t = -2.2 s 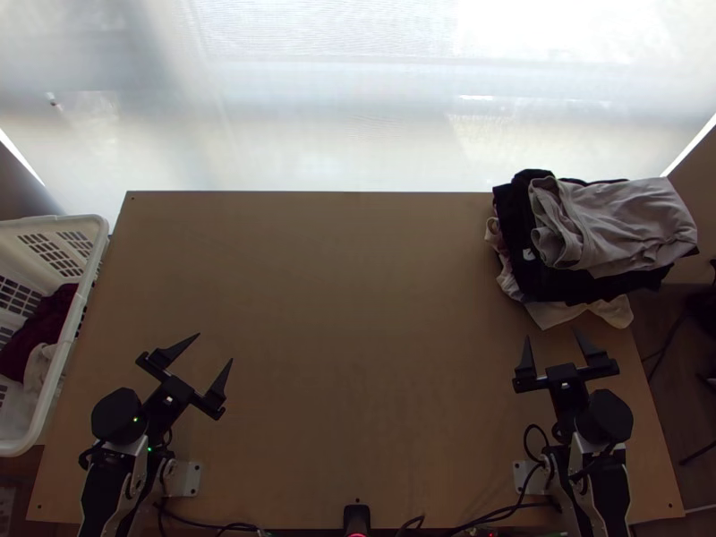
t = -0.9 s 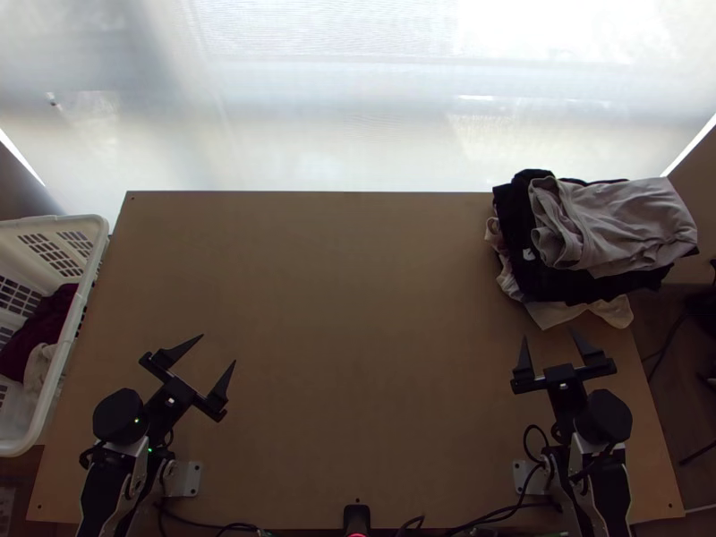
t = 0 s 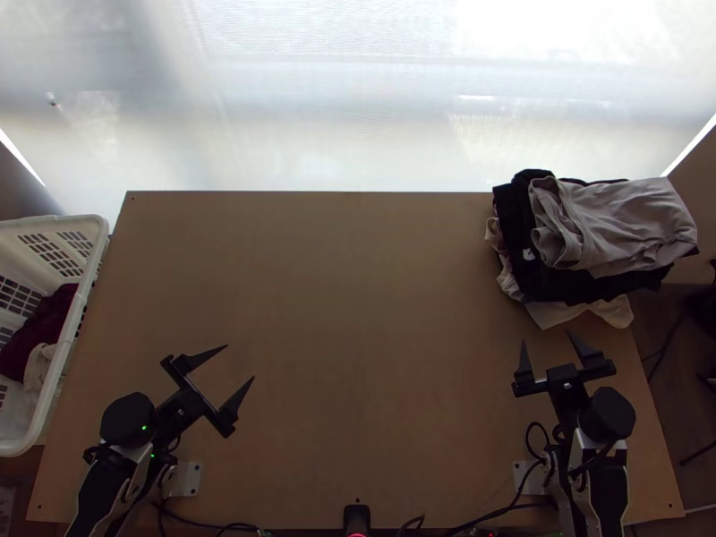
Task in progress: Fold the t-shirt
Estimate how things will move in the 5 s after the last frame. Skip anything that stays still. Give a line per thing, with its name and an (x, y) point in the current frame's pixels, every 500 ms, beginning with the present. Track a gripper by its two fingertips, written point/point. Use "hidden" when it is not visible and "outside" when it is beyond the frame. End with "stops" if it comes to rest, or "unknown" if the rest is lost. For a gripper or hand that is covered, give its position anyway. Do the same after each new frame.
beige t-shirt: (37, 369) (37, 369) (37, 369) (37, 369) (37, 369) (37, 369) (37, 369) (37, 359) (40, 260) (176, 263) (294, 307)
robot's left gripper: (233, 351)/(259, 386) (198, 327)/(235, 351) (72, 296)/(128, 295) outside/(2, 286) outside/(15, 326) (15, 347)/(46, 335) (54, 350)/(77, 345) (66, 344)/(66, 343) outside (88, 194)/(89, 194) (306, 273)/(308, 276)
robot's right gripper: (518, 342)/(564, 328) (530, 336)/(577, 327) (554, 290)/(607, 284) (564, 234)/(623, 226) (544, 222)/(605, 211) (535, 218)/(593, 206) (533, 217)/(591, 205) (528, 219)/(584, 206) (521, 223)/(576, 208) (536, 259)/(591, 246) (569, 296)/(625, 292)

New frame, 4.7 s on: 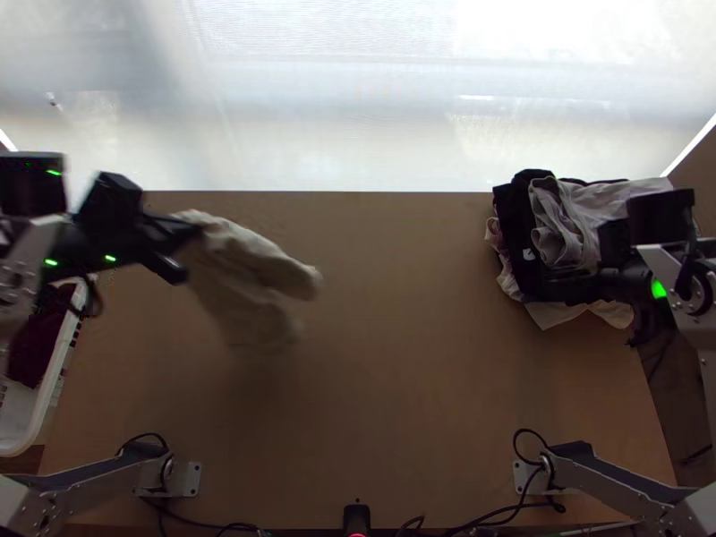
beige t-shirt: (244, 276) (327, 327) (316, 336) (305, 346) (299, 351) (299, 351) (299, 351) (303, 344) (338, 315) (422, 284) (480, 294)
robot's left gripper: (194, 227)/(196, 228) (301, 289)/(305, 295) (188, 286)/(220, 314) (147, 319)/(185, 345) (127, 333)/(169, 354) (118, 341)/(162, 362) (116, 337)/(160, 358) (125, 330)/(166, 353) (166, 312)/(199, 344) (250, 294)/(271, 331) (341, 280)/(355, 316)
robot's right gripper: (551, 279)/(607, 270) (564, 303)/(619, 301) (496, 329)/(540, 312) (411, 352)/(442, 322) (361, 338)/(388, 315) (343, 335)/(367, 319) (350, 333)/(356, 330) (336, 310)/(337, 309) (356, 246)/(356, 246) (511, 168)/(512, 168) (605, 201)/(606, 201)

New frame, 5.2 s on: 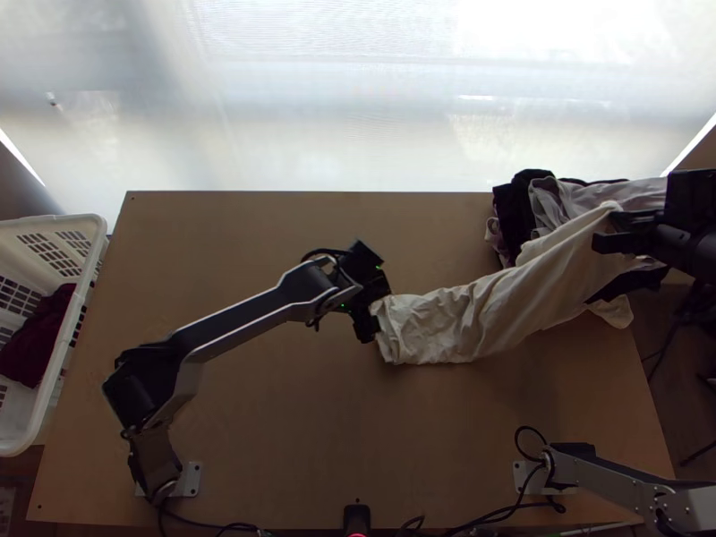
beige t-shirt: (499, 302) (497, 304) (494, 305) (447, 303) (377, 324) (371, 356) stops
robot's left gripper: (363, 288)/(375, 324) (373, 293)/(388, 325) (387, 321)/(388, 324) (326, 260)/(326, 260) (231, 296)/(232, 296) (178, 311)/(206, 340) (213, 305)/(239, 332) (225, 315)/(249, 343) (214, 321)/(239, 350) (209, 319)/(234, 347) (208, 319)/(233, 347)
robot's right gripper: (605, 215)/(606, 215) (599, 223)/(600, 223) (585, 235)/(586, 235) (563, 257)/(564, 257) (512, 363)/(514, 362) (509, 401)/(539, 383) (461, 356)/(488, 334) (418, 336)/(440, 311) (467, 331)/(495, 312) (493, 355)/(520, 342) (492, 359)/(508, 351)

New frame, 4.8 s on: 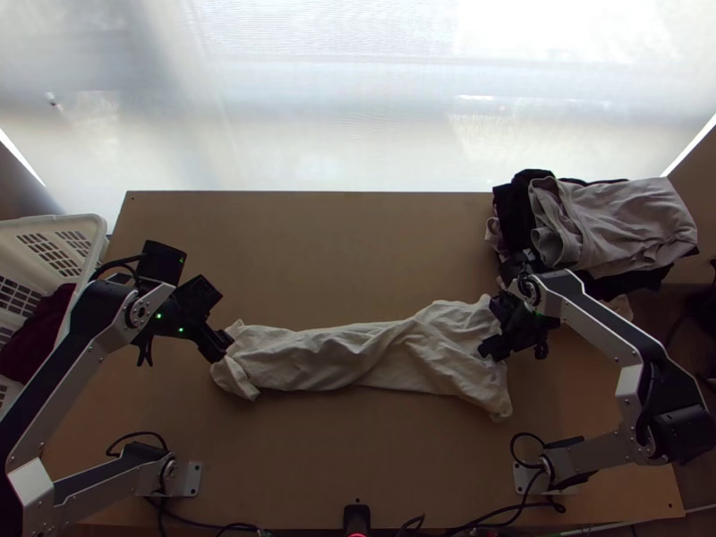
beige t-shirt: (371, 356) (372, 354) (373, 351) (383, 357) (394, 363) (391, 347) (379, 315) (367, 283) (360, 377) (365, 383) (364, 382)
robot's left gripper: (208, 318)/(233, 346) (209, 319)/(233, 349) (207, 324)/(231, 353) (212, 326)/(234, 357) (243, 332)/(262, 364) (259, 314)/(279, 337) (263, 306)/(264, 306) (173, 245)/(173, 245) (213, 360)/(213, 360) (236, 393)/(236, 393) (229, 382)/(230, 382)
robot's right gripper: (493, 361)/(514, 351) (486, 353)/(489, 351) (478, 325)/(478, 325) (516, 305)/(517, 305) (536, 360)/(536, 359) (528, 363)/(528, 362) (528, 349)/(528, 349) (548, 309)/(548, 308) (525, 402)/(531, 396) (525, 412)/(553, 383) (478, 390)/(499, 357)

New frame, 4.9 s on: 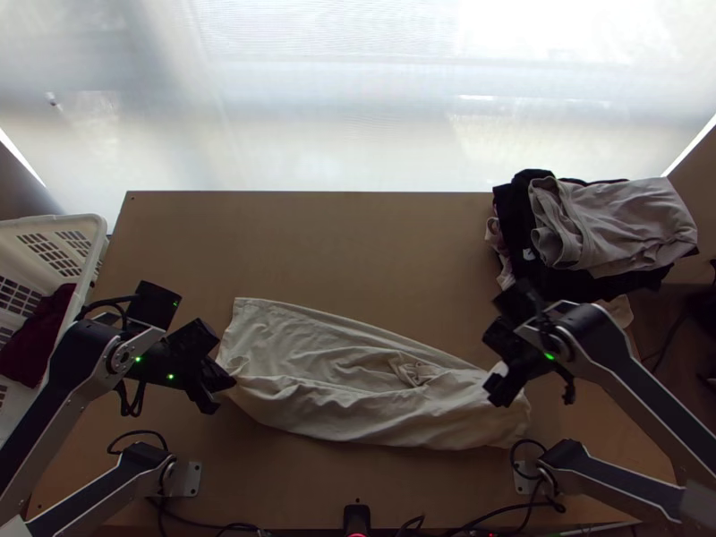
beige t-shirt: (365, 383) (362, 381) (359, 378) (334, 306) (331, 299) (341, 335) (351, 370) stops
robot's left gripper: (233, 386)/(234, 387) (207, 369)/(207, 370) (197, 370)/(197, 370) (167, 313)/(168, 313) (166, 222)/(167, 222) (213, 326)/(216, 330) (179, 341)/(207, 368) (222, 347)/(233, 388) (238, 332)/(240, 371) (239, 349)/(235, 387) (241, 358)/(241, 363)
robot's right gripper: (491, 390)/(515, 358) (453, 398)/(467, 364) (460, 374)/(461, 370) (488, 294)/(488, 293) (488, 223)/(489, 222) (462, 366)/(463, 365) (480, 449)/(486, 417) (481, 420)/(498, 388) (485, 426)/(503, 395) (486, 428)/(504, 398) (484, 430)/(504, 401)

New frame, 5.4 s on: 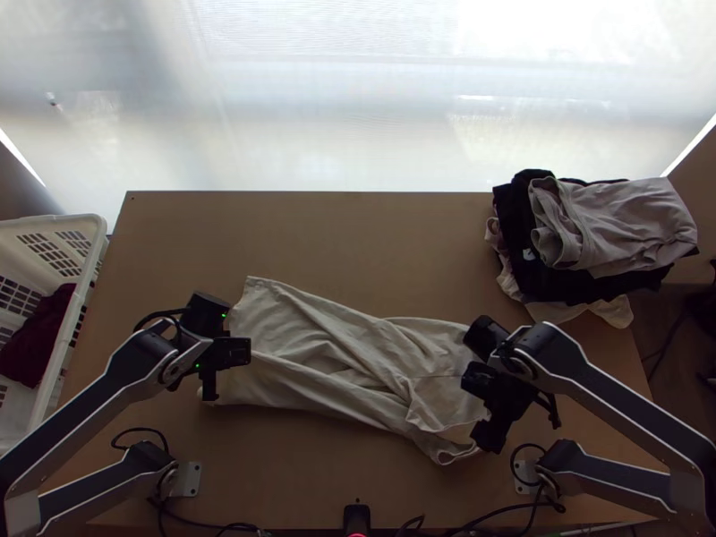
beige t-shirt: (351, 369) (345, 363) (336, 356) (328, 347) (329, 341) (329, 343) (329, 345) (334, 343) (344, 339) stops
robot's left gripper: (231, 350)/(231, 350) (216, 341)/(216, 341) (190, 309)/(190, 309) (189, 266)/(189, 266) (198, 246)/(198, 246) (188, 262)/(188, 262) (183, 269)/(183, 269) (176, 276)/(176, 276) (170, 284)/(170, 284) stops
robot's right gripper: (479, 450)/(496, 418) (446, 447)/(458, 410) (423, 445)/(432, 408) (420, 442)/(428, 405) (405, 439)/(412, 407) (392, 410)/(401, 382) (373, 407)/(376, 397) (380, 351)/(380, 350) (461, 252)/(469, 246) (455, 307)/(482, 277) (441, 398)/(448, 354)

